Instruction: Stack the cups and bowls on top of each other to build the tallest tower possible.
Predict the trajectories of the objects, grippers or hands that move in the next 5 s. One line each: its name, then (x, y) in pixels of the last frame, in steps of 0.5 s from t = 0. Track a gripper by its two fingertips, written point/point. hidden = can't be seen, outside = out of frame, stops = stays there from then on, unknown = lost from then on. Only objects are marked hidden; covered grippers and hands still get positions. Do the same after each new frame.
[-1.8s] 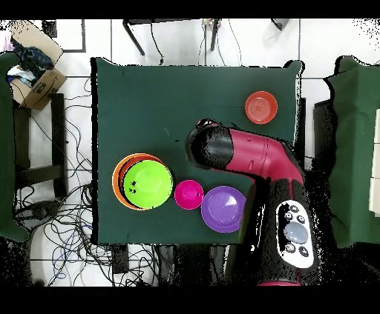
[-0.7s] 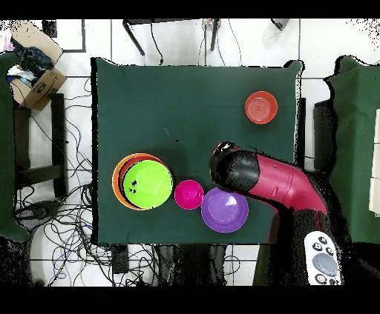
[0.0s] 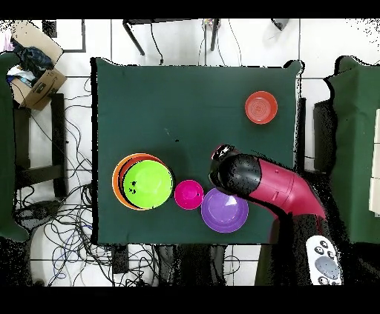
gripper: (229, 152)/(239, 160) (229, 148)/(239, 156) (225, 151)/(234, 159) (224, 152)/(234, 159) (221, 150)/(230, 158) (212, 152)/(222, 159) (213, 158)/(222, 164) (212, 162)/(222, 169) (209, 171)/(218, 177) (211, 177)/(220, 183) (215, 181)/(225, 187)

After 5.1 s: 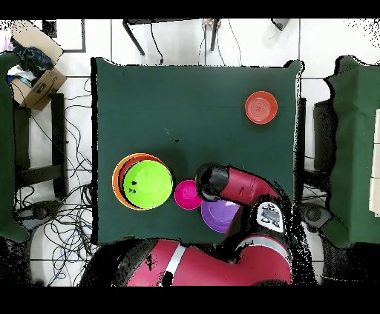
purple bowl: (224, 209) (224, 209) (224, 210) (226, 212) (232, 211) (241, 199) (236, 191) (232, 187) (223, 175) (208, 165) (190, 156)
gripper: (216, 183)/(225, 189) (216, 185)/(225, 192) (215, 189)/(224, 195) (217, 190)/(224, 195) (220, 192)/(221, 193) (221, 184)/(221, 184) (217, 175)/(217, 175) (215, 170)/(215, 170) (207, 159)/(207, 159) (187, 152)/(187, 152) (166, 143)/(166, 143)

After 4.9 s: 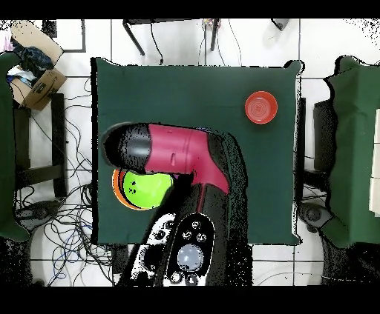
purple bowl: (194, 157) (175, 152) (160, 159) (145, 165) (145, 168) (143, 173) (144, 176) (148, 178) (151, 181) (154, 184) (155, 184)
gripper: (175, 146)/(175, 146) (156, 142)/(156, 142) (143, 148)/(143, 148) (128, 151)/(128, 151) (122, 154)/(122, 154) (116, 159)/(116, 159) (119, 162)/(119, 162) (124, 164)/(124, 164) (126, 167)/(126, 167) (130, 168)/(130, 168) (129, 169)/(129, 169)

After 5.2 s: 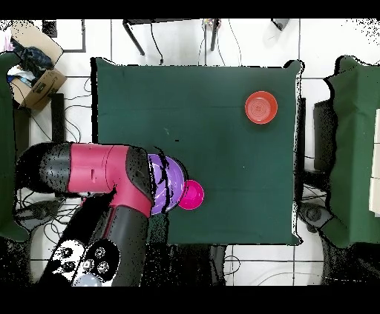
purple bowl: (154, 184) (153, 184) (153, 183) (156, 181) (159, 187) (161, 191) (158, 192) (155, 192) stops
gripper: (129, 169)/(129, 169) (129, 170)/(129, 170) (128, 169)/(128, 169) (132, 167)/(132, 167) (136, 173)/(136, 173) (139, 177)/(139, 177) (137, 178)/(137, 178) (133, 179)/(133, 179) stops

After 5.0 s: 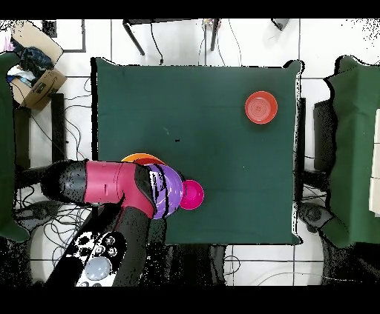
purple bowl: (155, 192) (154, 190) (153, 185) (152, 184) stops
gripper: (133, 179)/(133, 179) (132, 175)/(132, 175) (131, 170)/(131, 170) (131, 168)/(131, 168) (127, 165)/(137, 171) (127, 165)/(138, 171) (126, 164)/(137, 170) (122, 159)/(134, 166) (120, 158)/(132, 165) (123, 153)/(135, 161) (145, 134)/(157, 143)

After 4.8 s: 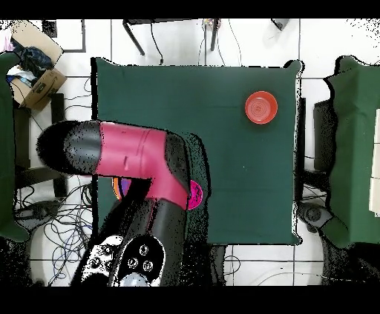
gripper: (134, 140)/(146, 149) (156, 126)/(168, 136) (161, 116)/(174, 127) (161, 105)/(174, 115) (175, 84)/(188, 94) (204, 64)/(217, 75) (220, 55)/(233, 65) (217, 50)/(229, 58) (224, 51)/(237, 58) (238, 58)/(251, 61) (237, 60)/(250, 62)

